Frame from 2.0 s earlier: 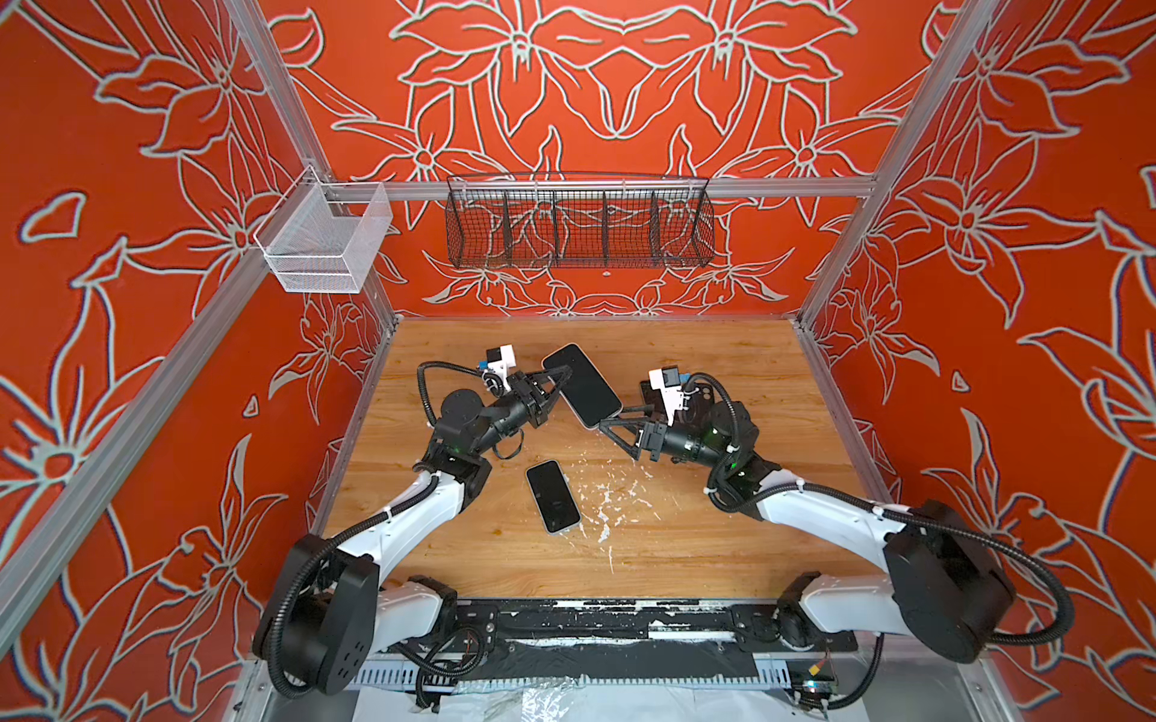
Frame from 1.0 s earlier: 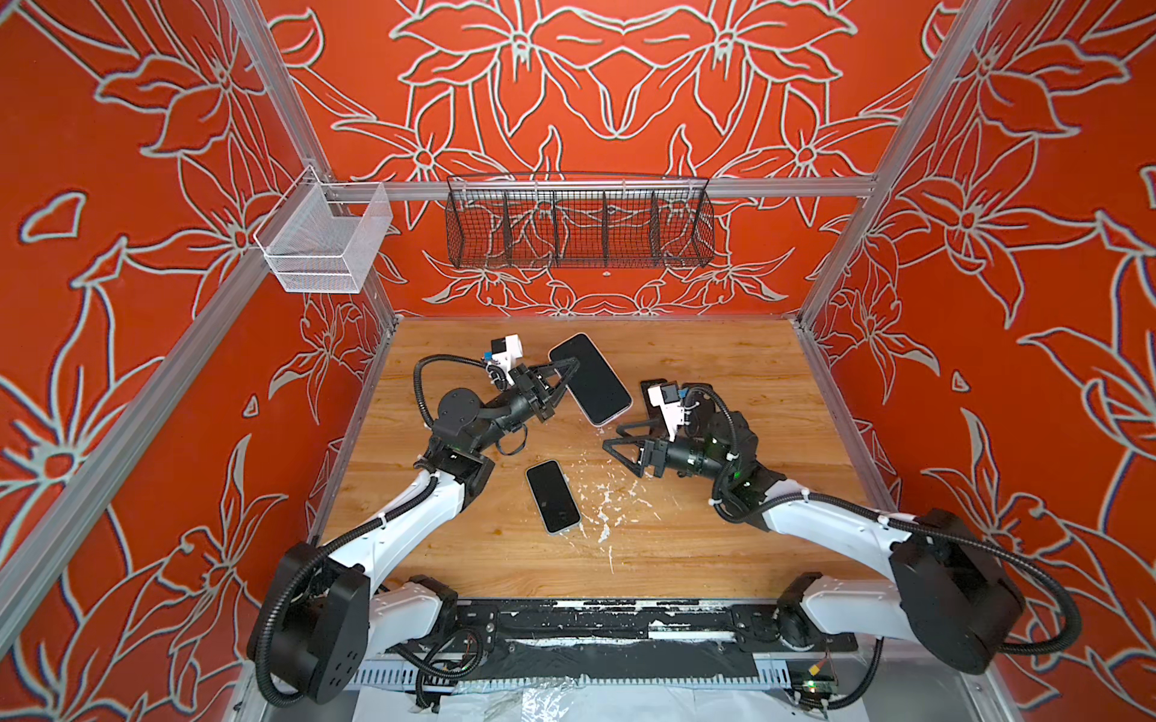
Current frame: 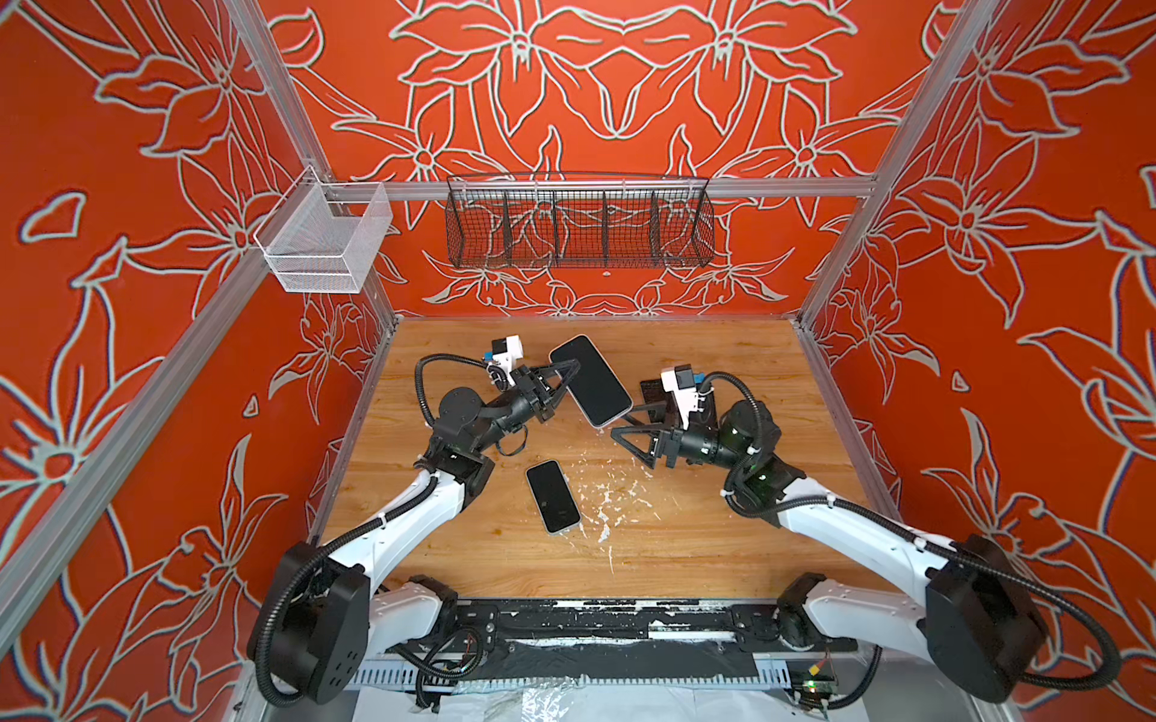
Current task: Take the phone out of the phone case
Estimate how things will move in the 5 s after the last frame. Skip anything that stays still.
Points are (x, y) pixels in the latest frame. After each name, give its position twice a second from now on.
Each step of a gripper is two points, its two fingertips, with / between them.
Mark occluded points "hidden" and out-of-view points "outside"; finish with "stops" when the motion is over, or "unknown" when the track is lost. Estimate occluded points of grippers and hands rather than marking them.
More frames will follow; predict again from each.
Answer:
right gripper: (620, 415)/(610, 433) (619, 411)/(609, 429) (618, 409)/(606, 427) (619, 404)/(606, 421) (624, 400)/(616, 413) (626, 396)/(626, 412) stops

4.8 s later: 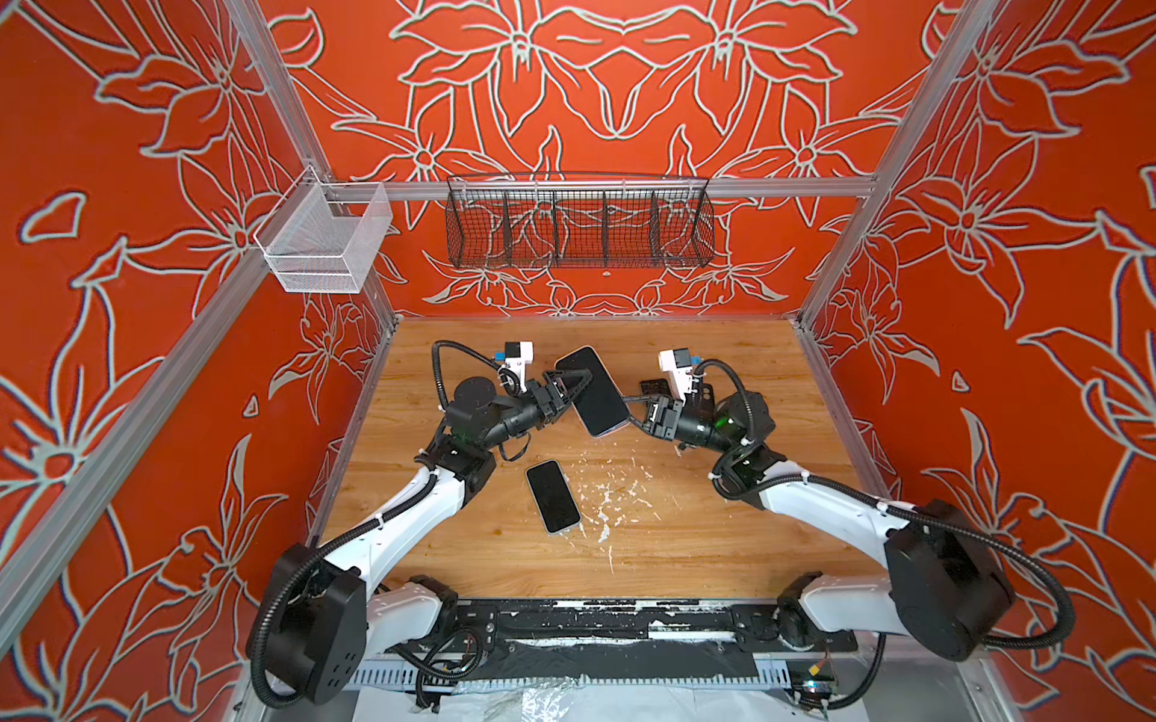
left gripper: (589, 374)/(582, 384) (585, 375)/(577, 394) (585, 386)/(581, 415) (591, 394)/(591, 430) (599, 390)/(599, 425) (605, 388)/(604, 422) (608, 389)/(606, 422) (609, 390)/(607, 420) (610, 392)/(609, 419) (606, 396)/(603, 419) (604, 403)/(600, 418)

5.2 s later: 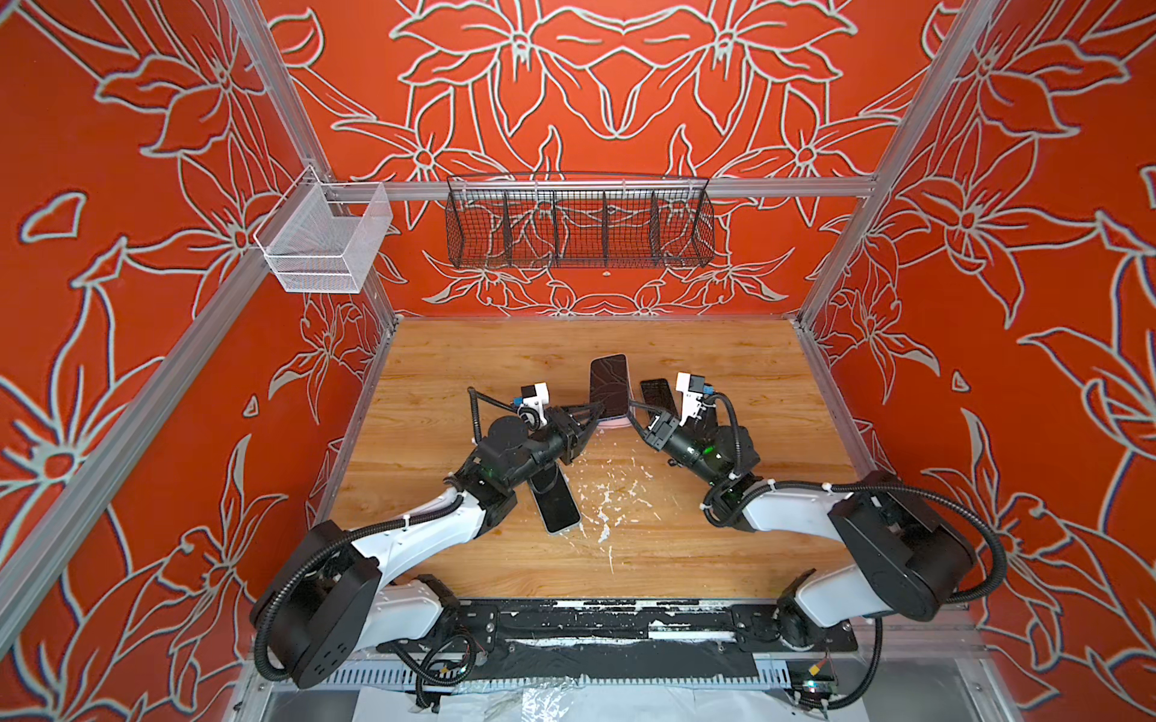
pink phone case: (610, 392) (610, 392) (616, 392) (621, 395) (625, 401) (660, 410) (719, 405) (735, 403) stops
left gripper: (603, 406)/(600, 417) (603, 406)/(600, 417) (609, 406)/(605, 417) (613, 408)/(608, 419) (609, 407)/(604, 418) (605, 396)/(602, 405) (609, 393)/(605, 402) (598, 389)/(595, 398) (592, 384)/(589, 393) (592, 384)/(589, 393) (592, 402)/(589, 412)
right gripper: (629, 403)/(629, 415) (632, 406)/(632, 419) (638, 406)/(636, 419) (643, 411)/(639, 423) (646, 418)/(643, 428) (672, 422)/(670, 431) (730, 416)/(728, 425) (748, 409)/(744, 418) (753, 408)/(748, 417) (755, 410)/(748, 422) (755, 394)/(748, 415)

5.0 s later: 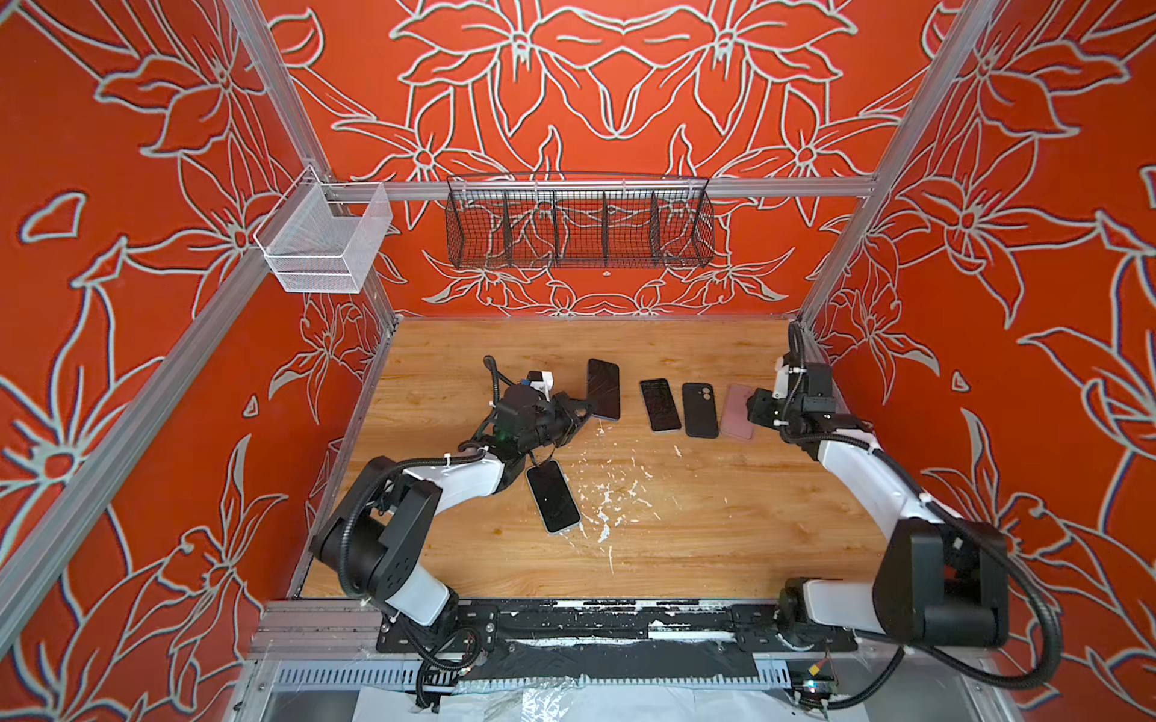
black smartphone: (603, 388) (609, 392) (614, 397) (620, 401) stops
left gripper: (592, 403)/(589, 412) (600, 406)/(595, 415) (607, 410)/(602, 418) (614, 413)/(609, 421) (609, 411)/(604, 425) (601, 398)/(596, 417) (556, 348)/(576, 363) (500, 336)/(526, 352) (470, 332)/(499, 345) stops
right gripper: (755, 393)/(748, 415) (743, 413)/(736, 430) (731, 432)/(725, 445) (719, 451)/(713, 460) (709, 458)/(700, 469) (681, 472)/(674, 484) (625, 477)/(621, 493) (536, 493)/(549, 523) (529, 511)/(546, 536) stops

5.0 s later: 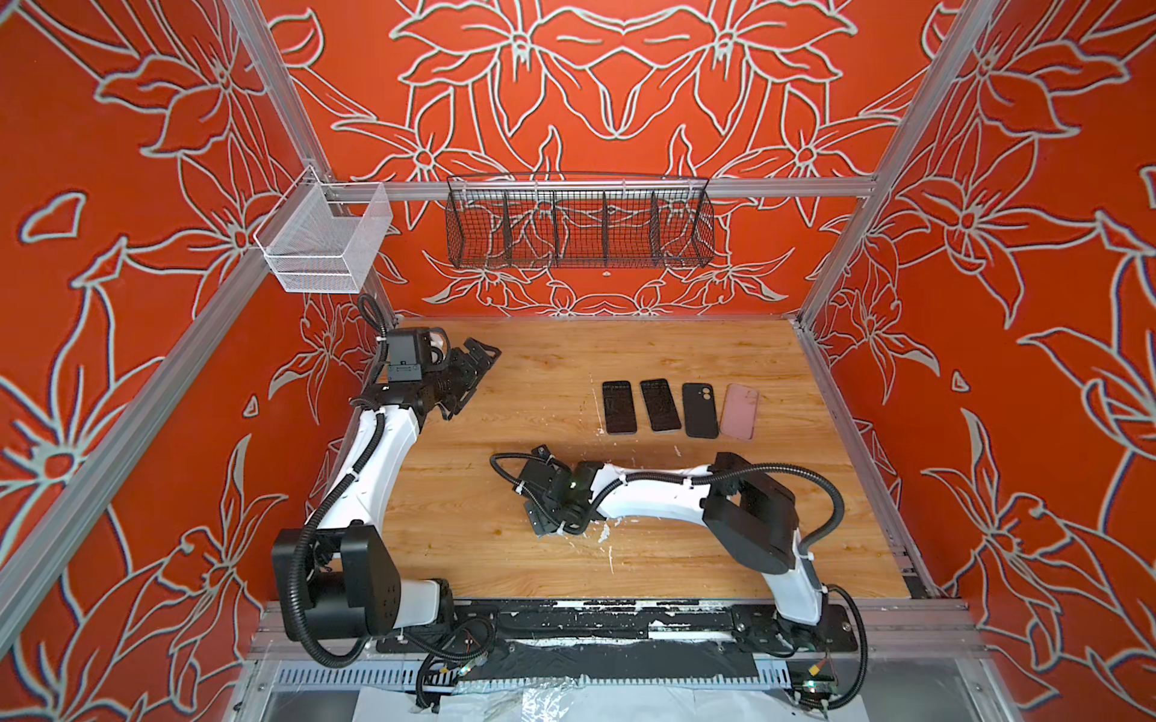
black smartphone in whitish case: (553, 496) (553, 496) (555, 492) (556, 488) (556, 480) (555, 472) (553, 469) (549, 467) stops
left gripper: (470, 339)/(500, 352) (468, 339)/(500, 352) (469, 356)/(500, 368) (474, 375)/(502, 388) (496, 399)/(513, 422) (518, 423)/(523, 456) (528, 436)/(527, 468) (529, 440)/(527, 466) (531, 445)/(527, 464) stops
right gripper: (527, 511)/(546, 532) (531, 511)/(547, 531) (536, 506)/(552, 527) (540, 500)/(557, 522) (543, 493)/(563, 513) (545, 487)/(569, 504) (544, 483)/(570, 498) (540, 481)/(568, 496) stops

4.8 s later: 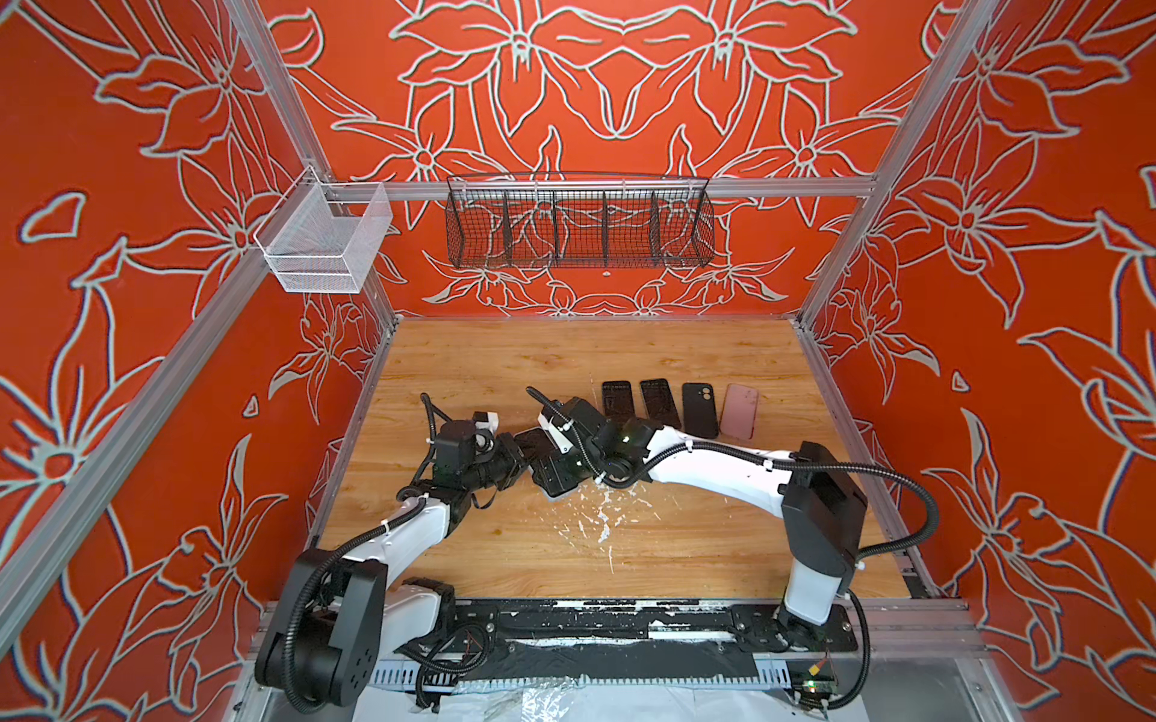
black smartphone in whitish case: (546, 462) (548, 456) (553, 434) (561, 410) (585, 398) (603, 401) stops
left gripper: (533, 448)/(529, 458) (534, 443)/(531, 454) (540, 420)/(536, 430) (551, 394)/(545, 405) (575, 382)/(568, 393) (592, 386)/(585, 397) stops
right gripper: (536, 475)/(565, 489) (538, 469)/(559, 491) (580, 461)/(601, 487) (623, 457)/(646, 486) (626, 465)/(650, 492) (609, 462)/(634, 487) (586, 459)/(610, 483) (586, 450)/(608, 475) (597, 438)/(613, 462) (602, 433)/(614, 454) (607, 428)/(616, 446)

